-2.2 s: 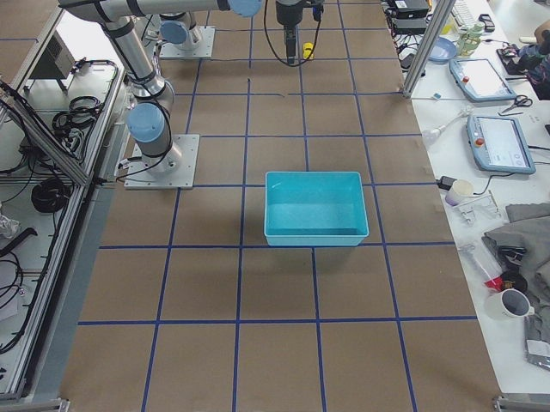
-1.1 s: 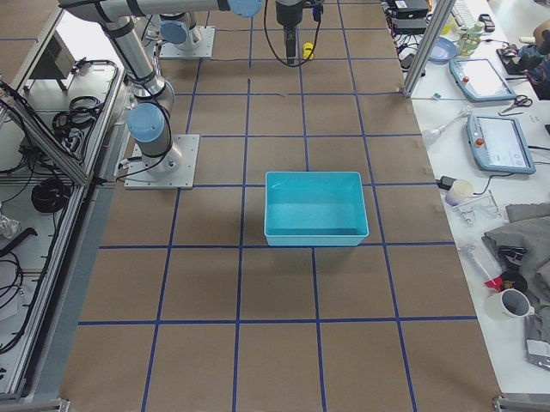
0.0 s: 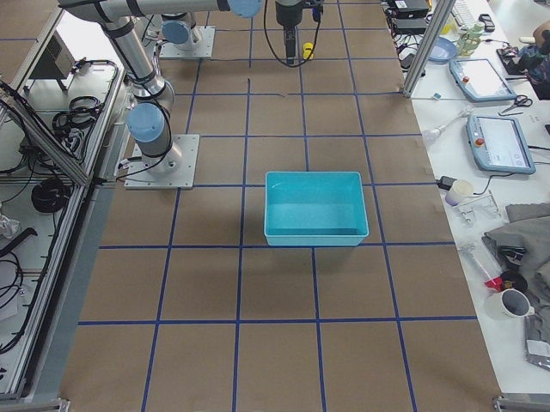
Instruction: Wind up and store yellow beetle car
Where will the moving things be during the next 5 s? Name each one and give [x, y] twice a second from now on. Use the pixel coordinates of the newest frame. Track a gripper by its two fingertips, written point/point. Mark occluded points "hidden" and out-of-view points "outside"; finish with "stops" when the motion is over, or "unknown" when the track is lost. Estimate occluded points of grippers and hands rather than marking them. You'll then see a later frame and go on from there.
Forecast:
robot's left gripper: outside outside outside outside/[301, 4] [305, 15]/[297, 24] [308, 29]/[294, 35] [314, 36]/[297, 39] [318, 42]/[300, 43] [319, 45]/[301, 45] stops

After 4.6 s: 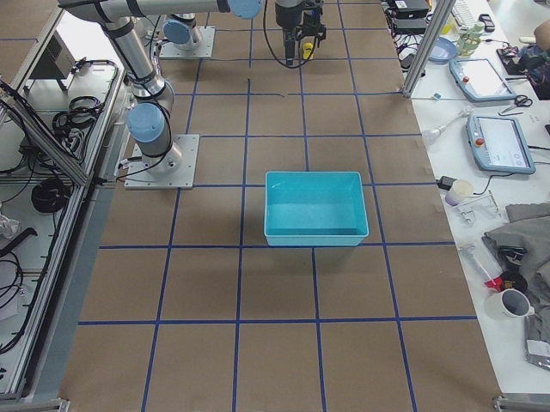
yellow toy beetle car: [308, 51] [308, 51] [308, 51] [308, 49] [307, 44] [306, 41] [305, 42] [305, 43] [304, 76] [302, 140] [301, 171]
robot's left gripper: [317, 47]/[299, 47] [316, 49]/[300, 49] [313, 50]/[302, 50] [311, 49]/[303, 49] [310, 44]/[302, 44] [309, 37]/[301, 37] [308, 32]/[300, 32] [311, 30]/[297, 30] [313, 27]/[299, 28] [319, 20]/[305, 23] [318, 7]/[307, 12]

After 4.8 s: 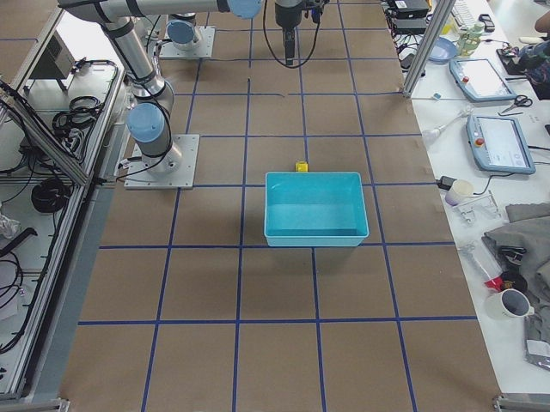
robot's left gripper: [320, 13]/[307, 17] outside/[306, 6] outside outside stops
robot's right gripper: [288, 47]/[289, 65] [288, 48]/[289, 65] [287, 48]/[290, 66] [287, 48]/[290, 66] [286, 48]/[290, 65] [286, 53]/[296, 70] [291, 81]/[311, 94] [295, 131]/[319, 136] [290, 155]/[313, 155] [289, 164]/[310, 161] [288, 170]/[307, 168]

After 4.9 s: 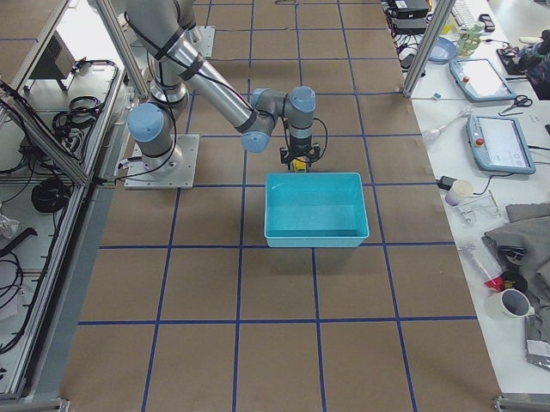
yellow toy beetle car: [300, 168] [307, 166] [313, 164] [320, 162] [313, 180] [306, 198] [299, 215] stops
robot's right gripper: [288, 169]/[307, 167] [294, 170]/[305, 169] [303, 157]/[315, 156] [312, 160]/[325, 160] [302, 196]/[314, 196] [294, 210]/[306, 211] [291, 211]/[305, 212] [292, 194]/[319, 196] [291, 137]/[319, 144] [291, 71]/[315, 83] [291, 46]/[304, 61]

